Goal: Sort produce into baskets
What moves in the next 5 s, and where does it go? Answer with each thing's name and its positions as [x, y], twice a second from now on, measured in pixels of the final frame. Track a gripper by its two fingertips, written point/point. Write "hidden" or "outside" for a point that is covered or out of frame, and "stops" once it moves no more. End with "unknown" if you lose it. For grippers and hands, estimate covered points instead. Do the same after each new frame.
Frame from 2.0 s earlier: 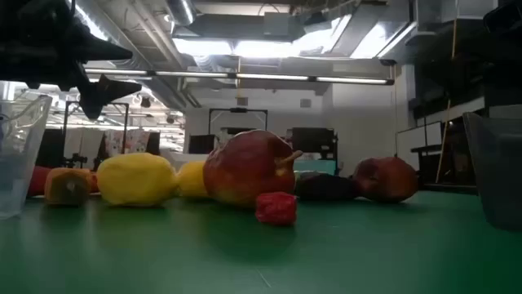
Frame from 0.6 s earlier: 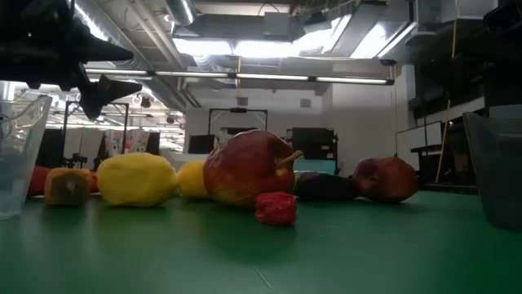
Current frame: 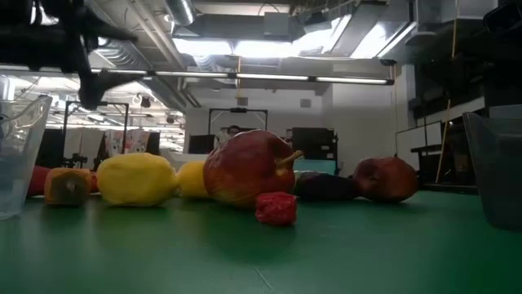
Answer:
long red chili pepper: [55, 181] [55, 181] [55, 181] [55, 181] [53, 181] [46, 181] [43, 180] [42, 180] [42, 180] [46, 173] [56, 131]
robot's left gripper: [144, 74]/[139, 37] outside [98, 70]/[104, 49] [84, 133]/[101, 137] [63, 175]/[83, 177] [67, 171]/[78, 174] [56, 158]/[28, 155] [39, 171]/outside [47, 184]/[15, 190] [34, 189]/[21, 192] [65, 141]/[61, 136]

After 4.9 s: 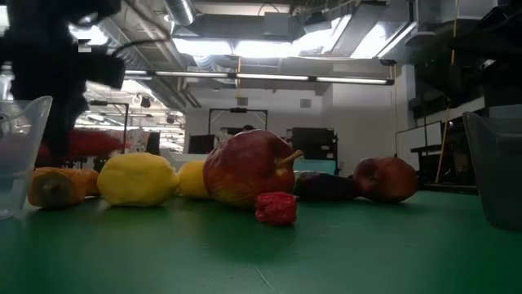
long red chili pepper: [60, 145] [39, 73] hidden hidden hidden hidden hidden hidden hidden hidden hidden
robot's left gripper: [65, 156]/[60, 153] [14, 86]/[26, 79] outside outside outside outside [58, 106]/[83, 94] [130, 100]/[98, 89] [99, 124]/[29, 121] [122, 147]/[66, 146] [103, 153]/[41, 152]

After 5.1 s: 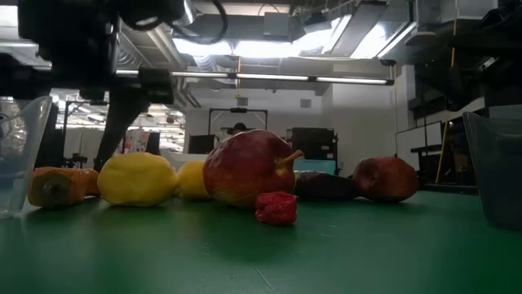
orange carrot: [63, 187] [63, 187] [96, 184] [125, 136] [90, 57] hidden hidden hidden hidden hidden hidden
yellow lemon: [137, 180] [137, 180] [155, 180] [182, 180] stops
yellow lemon: [202, 179] [202, 179] [204, 179] [212, 179] stops
large red apple: [250, 169] [250, 169] [250, 169] [256, 169] [264, 169] stops
robot's left gripper: [99, 163]/[37, 162] [99, 201]/[40, 203] [98, 198]/[82, 199] [167, 135]/[155, 138] [100, 66]/[94, 59] outside outside outside outside outside [142, 75]/[148, 73]

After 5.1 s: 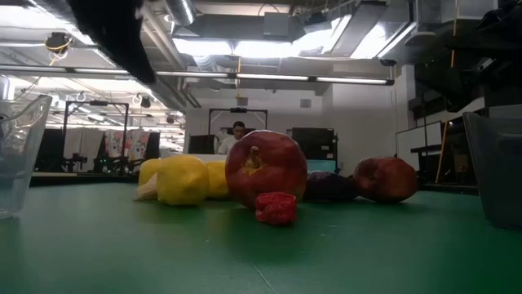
yellow lemon: [157, 175] [157, 175] [157, 175] [156, 175] hidden hidden hidden [189, 142] [153, 73] [106, 13] hidden
robot's left gripper: [149, 85]/[153, 86] [161, 125]/[161, 122] [162, 153]/[157, 154] [167, 157]/[156, 161] [171, 174]/[164, 180] [167, 179]/[162, 184] [172, 175]/[170, 177] [198, 132]/[201, 130] [197, 106]/[198, 99] outside outside

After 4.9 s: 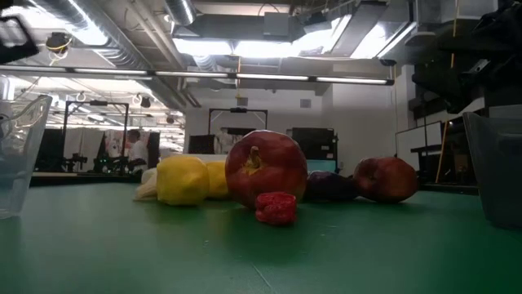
yellow lemon: [183, 180] [183, 180] [183, 180] [183, 180] [183, 180] [183, 179] [183, 177] [197, 154] [105, 85] hidden hidden
large red apple: [266, 169] [266, 169] [266, 169] [266, 169] [266, 169] [266, 169] [266, 169] [279, 169] [286, 168] stops
clear plastic basket: [20, 157] [20, 157] [20, 157] [20, 157] [25, 159] [33, 161] [42, 164] [48, 166] [44, 165] stops
robot's left gripper: outside outside outside [87, 68]/[31, 17] [203, 108]/[171, 104] [206, 173]/[168, 181] [206, 178]/[170, 186] [211, 171]/[188, 176] [155, 99]/[124, 87] outside outside

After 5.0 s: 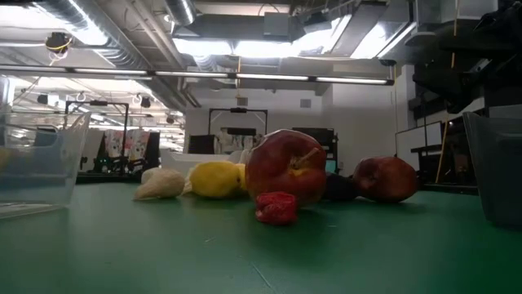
yellow lemon: [215, 179] [215, 179] [215, 179] [215, 179] [220, 168] [232, 140] [154, 18] hidden hidden hidden hidden
robot's left gripper: outside [202, 79]/[185, 71] [229, 134]/[209, 131] [230, 165]/[215, 168] [220, 186]/[206, 189] [232, 151]/[224, 147] [159, 43]/[137, 8] outside outside [54, 75]/[16, 29] [221, 68]/[229, 63]

